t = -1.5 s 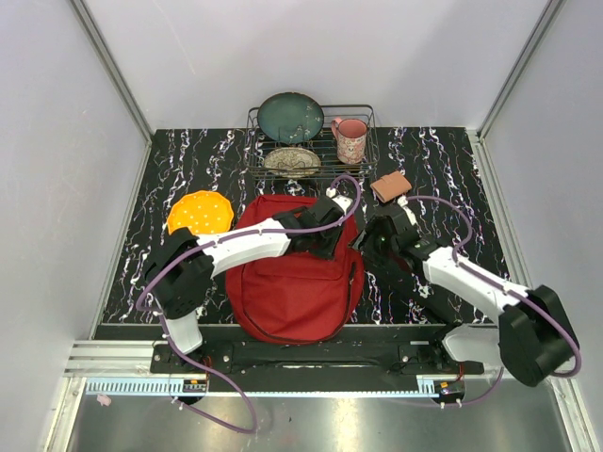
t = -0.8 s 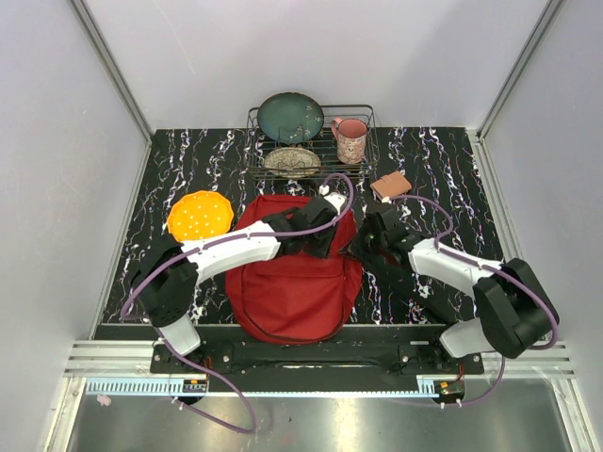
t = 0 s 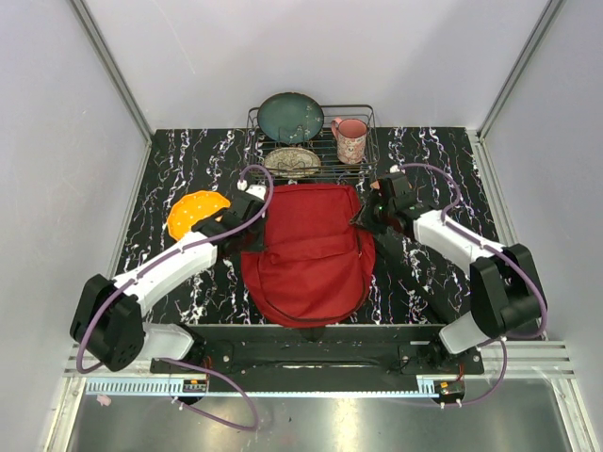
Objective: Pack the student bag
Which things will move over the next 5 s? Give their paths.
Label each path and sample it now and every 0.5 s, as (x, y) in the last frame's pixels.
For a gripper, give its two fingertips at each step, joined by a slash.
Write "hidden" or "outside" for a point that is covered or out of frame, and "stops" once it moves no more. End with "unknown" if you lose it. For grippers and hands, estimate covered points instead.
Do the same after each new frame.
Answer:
left gripper: (258, 251)/(264, 250) (264, 249)/(272, 241) (270, 246)/(281, 233) (277, 246)/(291, 229) (290, 250)/(306, 234) (301, 254)/(317, 238) (305, 257)/(321, 242) (303, 253)/(312, 246) (298, 243)/(303, 242) (295, 238)/(299, 237) (292, 238)/(297, 237)
right gripper: (351, 222)/(354, 225) (338, 233)/(342, 235) (325, 243)/(330, 245) (317, 253)/(322, 254) (317, 253)/(322, 255) (317, 253)/(321, 255) (317, 253)/(321, 255) (317, 253)/(322, 255) (324, 251)/(329, 253) (343, 240)/(351, 245) (368, 224)/(379, 231)

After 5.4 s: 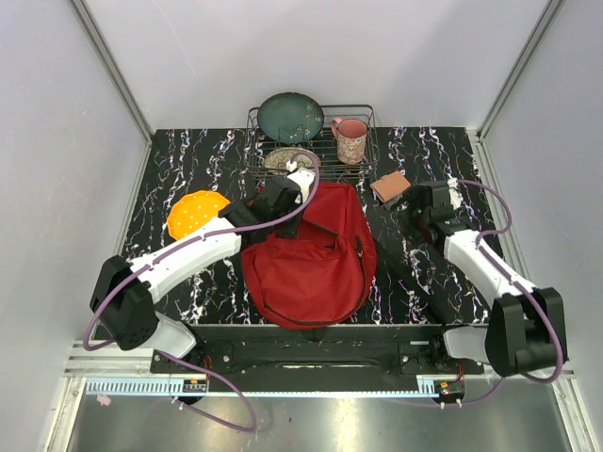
tan leather wallet: (390, 186) (390, 186) (390, 186) (390, 182) (389, 200) (381, 192) (376, 188) (376, 187) (375, 186) (381, 191) (380, 206)
right gripper: (388, 207)/(400, 221) (391, 195)/(398, 209) (387, 183)/(392, 200) (387, 191)/(391, 196) (389, 209)/(393, 212) (382, 200)/(388, 205) (376, 191)/(383, 201) (376, 187)/(382, 198) (375, 187)/(381, 196) (380, 195)/(385, 200) (381, 211)/(385, 215)

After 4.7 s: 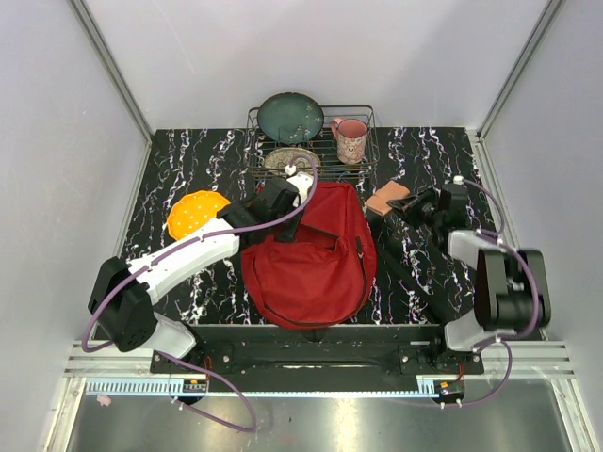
tan leather wallet: (387, 198) (373, 213) (349, 236) (316, 257) (305, 248) (297, 237) (305, 226) hidden (303, 223) hidden hidden
left gripper: (288, 241)/(293, 240) (288, 242)/(292, 241) (287, 243)/(292, 242) (287, 243)/(292, 242) (287, 242)/(292, 241) (286, 240)/(290, 239) (287, 244)/(292, 243) (296, 247)/(301, 245) (292, 245)/(296, 244) (288, 250)/(295, 238) (279, 264)/(285, 244)
right gripper: (386, 202)/(390, 206) (376, 218)/(380, 222) (355, 241)/(359, 244) (323, 259)/(325, 262) (312, 248)/(315, 251) (301, 234)/(305, 239) (310, 224)/(314, 229) (309, 226)/(316, 233) (312, 226)/(321, 237) (319, 230)/(331, 244) (310, 233)/(325, 246)

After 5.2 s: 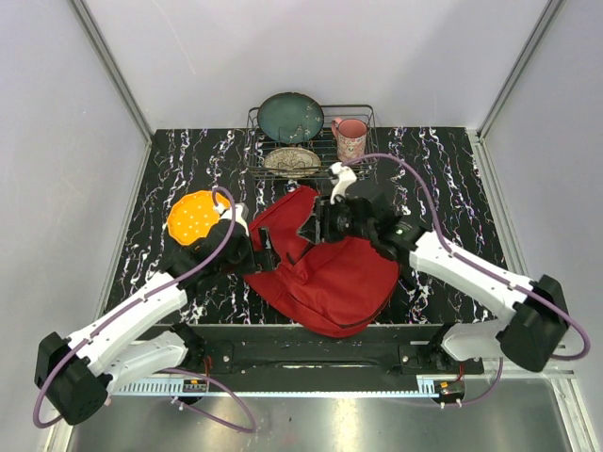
left gripper: (271, 271)/(274, 252) (272, 255)/(268, 236) (270, 252)/(271, 240) (265, 251)/(269, 246) (263, 250)/(267, 245) (262, 249)/(265, 244) (261, 245)/(264, 241) (259, 237)/(264, 228) (263, 256)/(270, 246) (267, 253)/(271, 249) (266, 248)/(269, 244)
right gripper: (297, 233)/(313, 244) (289, 256)/(303, 263) (286, 260)/(300, 266) (287, 266)/(298, 270) (289, 265)/(298, 268) (291, 263)/(298, 266) (290, 261)/(297, 264) (280, 254)/(287, 258) (283, 252)/(289, 256) (286, 252)/(292, 256) (283, 247)/(290, 252)

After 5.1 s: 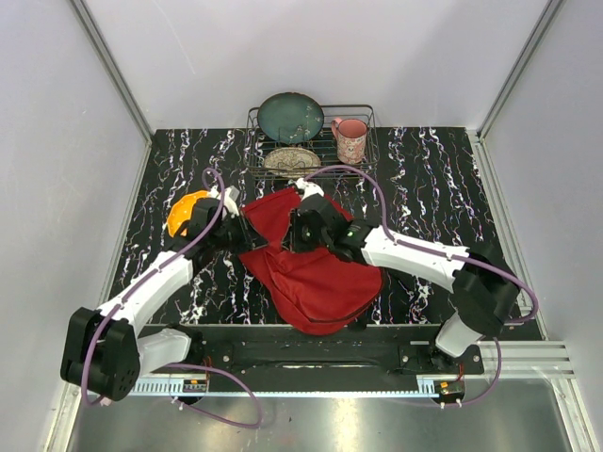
left gripper: (266, 247)/(269, 243) (262, 250)/(271, 243) (263, 255)/(277, 244) (268, 262)/(284, 249) (276, 261)/(286, 252) (279, 258)/(283, 254) (272, 261)/(275, 258) (266, 263)/(269, 261) stops
right gripper: (282, 246)/(289, 250) (295, 244)/(302, 247) (299, 244)/(306, 247) (299, 245)/(305, 247) (297, 246)/(304, 249) (296, 247)/(302, 250) (304, 237)/(311, 242) (305, 230)/(313, 237) (269, 250)/(282, 254) (268, 256)/(281, 257) (271, 257)/(281, 259)

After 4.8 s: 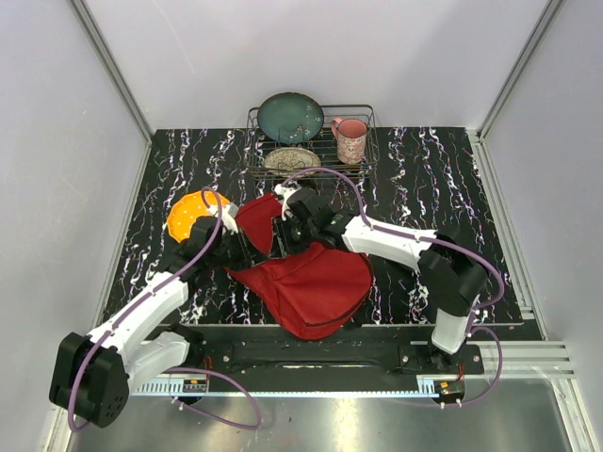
left gripper: (266, 262)/(269, 259) (266, 262)/(269, 259) (266, 259)/(269, 256) (266, 258)/(269, 255) (263, 260)/(265, 257) (272, 246)/(275, 243) (266, 246)/(276, 237) (266, 249)/(278, 239) (272, 254)/(283, 246) (273, 255)/(284, 249) (273, 254)/(277, 251)
right gripper: (269, 257)/(281, 258) (273, 258)/(281, 261) (286, 252)/(290, 254) (301, 243)/(305, 245) (314, 237)/(318, 240) (332, 240)/(336, 243) (326, 246)/(330, 249) (321, 247)/(326, 250) (318, 245)/(323, 247) stops

